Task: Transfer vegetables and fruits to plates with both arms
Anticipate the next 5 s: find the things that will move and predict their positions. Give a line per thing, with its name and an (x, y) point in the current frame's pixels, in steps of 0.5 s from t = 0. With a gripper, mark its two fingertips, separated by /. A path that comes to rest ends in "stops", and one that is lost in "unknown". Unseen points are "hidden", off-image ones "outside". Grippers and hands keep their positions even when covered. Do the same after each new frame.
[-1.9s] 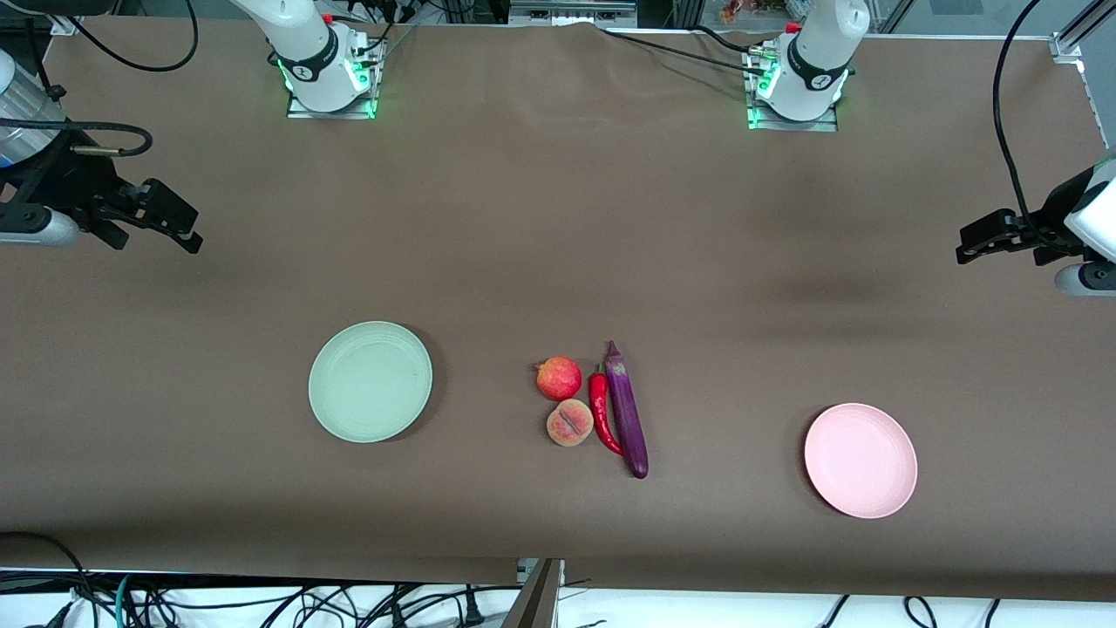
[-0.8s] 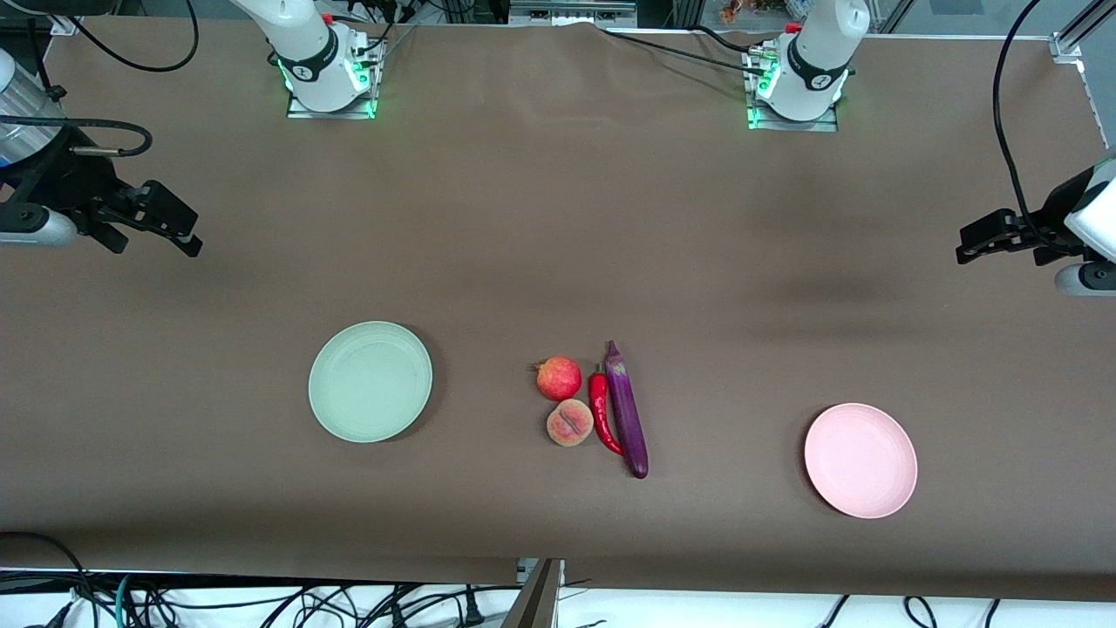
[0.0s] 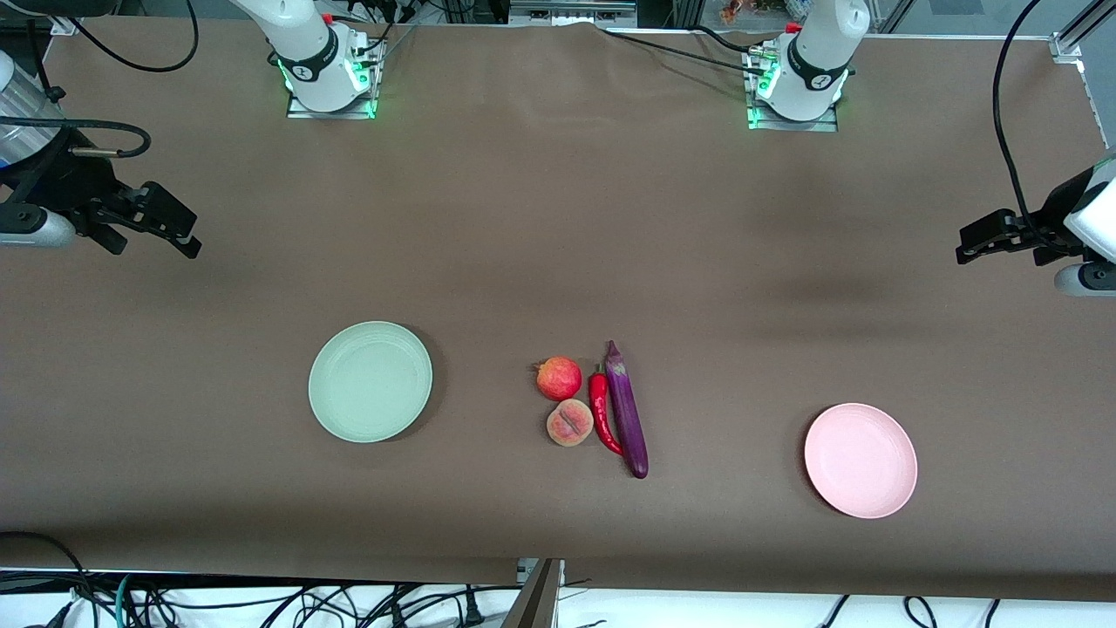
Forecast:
purple eggplant: (628, 412) (628, 412) (628, 412) (628, 412) (628, 412) (628, 412) (628, 412) (628, 412) (633, 413) (650, 422) (722, 444)
robot's left gripper: (960, 258)/(1032, 258) (941, 270)/(1010, 270) (839, 311)/(897, 316) (744, 367)/(796, 364) (676, 396)/(724, 389) (633, 403)/(679, 393) (610, 409)/(655, 400) (613, 412)/(657, 405) (621, 414)/(646, 410) (625, 421)/(642, 418) (704, 439)/(723, 438)

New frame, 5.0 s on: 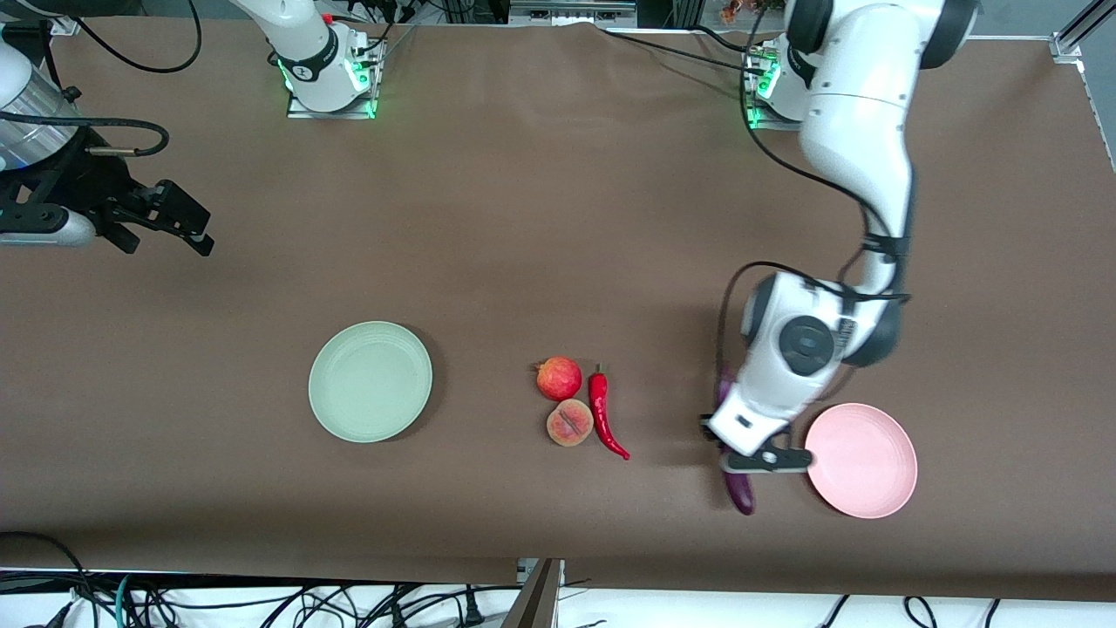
purple eggplant: (732, 447) (840, 447) (854, 437) stops
robot's left gripper: (716, 441)/(735, 440) (825, 447)/(845, 449) (841, 435)/(860, 437) (834, 434)/(867, 437) (821, 435)/(872, 440) (763, 430)/(813, 434) (709, 421)/(758, 419) (704, 422)/(752, 420) (699, 420)/(747, 418) (693, 419)/(741, 416) (661, 408)/(708, 404)
robot's right gripper: (137, 248)/(207, 251) (138, 248)/(208, 251) (138, 248)/(208, 251) (139, 248)/(209, 251) (224, 298)/(284, 300) (339, 316)/(395, 316) (482, 358)/(528, 370) (522, 365)/(566, 377) (524, 378)/(567, 388) stops

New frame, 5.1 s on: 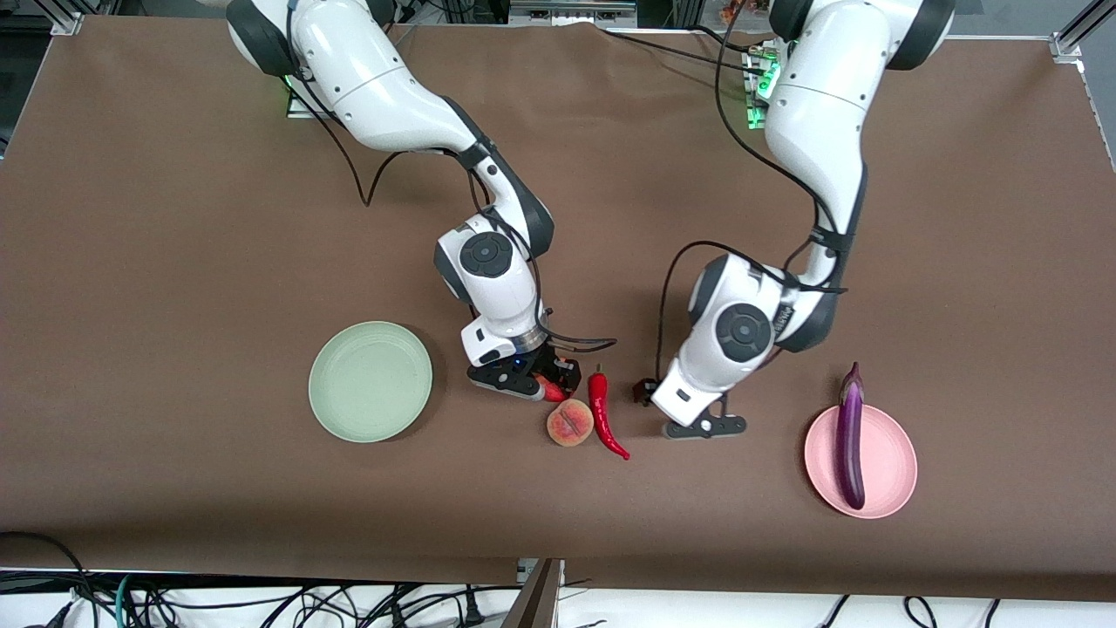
red chili pepper: (603, 415) (603, 415) (603, 415) (608, 417) (645, 432) (754, 463) (835, 469) (884, 466) (869, 461) stops
red pomegranate: (555, 380) (555, 379) (555, 379) (555, 379) (553, 379) (546, 383) (496, 379) (432, 375) (373, 377) (382, 378) (407, 380)
robot's left gripper: (645, 400)/(692, 397) (620, 391)/(666, 389) (593, 381)/(639, 381) (589, 383)/(627, 384) (624, 408)/(639, 407) (728, 433)/(744, 433) (839, 434)/(856, 438) (871, 428)/(887, 432) (863, 433)/(907, 446) (880, 447)/(935, 464) (897, 413)/(956, 419)
robot's right gripper: (525, 383)/(558, 392) (482, 385)/(505, 389) (515, 367)/(556, 375) (520, 368)/(566, 372) (520, 375)/(565, 378) (518, 382)/(559, 384) (489, 381)/(532, 387) (376, 379)/(422, 384) (322, 372)/(366, 376) (396, 369)/(442, 378) (495, 362)/(539, 374)

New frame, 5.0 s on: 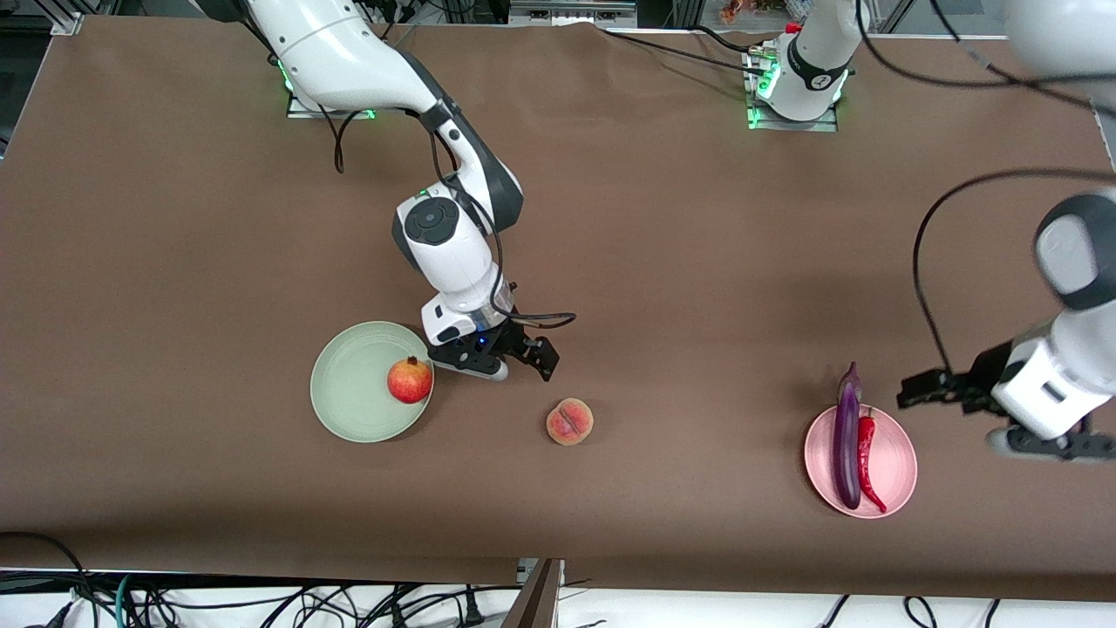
pink-yellow peach: (570, 422) (570, 422) (585, 412) (551, 412) (525, 417) (510, 426) (501, 431) (496, 434) (492, 436) (462, 426) (384, 400)
robot's left gripper: (900, 403)/(960, 408) (978, 328)/(1052, 329) (964, 272)/(1033, 271) (944, 263)/(1013, 263) stops
robot's right gripper: (497, 364)/(540, 376) (507, 406)/(553, 411) (544, 390)/(590, 388) (547, 393)/(591, 391) (531, 404)/(576, 401) (500, 412)/(545, 411) (471, 424)/(516, 423) (469, 430)/(508, 429) (470, 431)/(508, 430) (450, 430)/(494, 428) (360, 401)/(404, 398)

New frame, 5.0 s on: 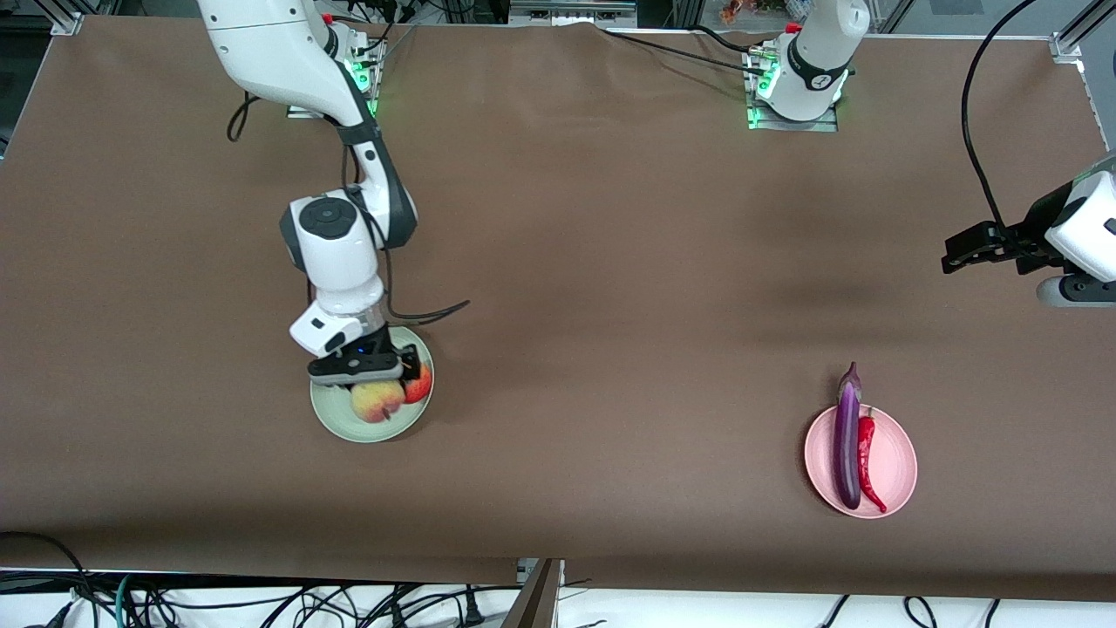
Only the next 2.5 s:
pink-yellow peach: (377, 398) (359, 400) (357, 414) stops
robot's left gripper: (946, 267)/(1015, 267) (945, 267)/(1014, 267) (956, 275)/(1026, 275) (958, 289)/(1029, 288) stops
robot's right gripper: (354, 396)/(397, 393) (308, 383)/(356, 379) (300, 362)/(354, 358) (275, 334)/(336, 328) (183, 273)/(249, 266) (126, 215)/(197, 212)

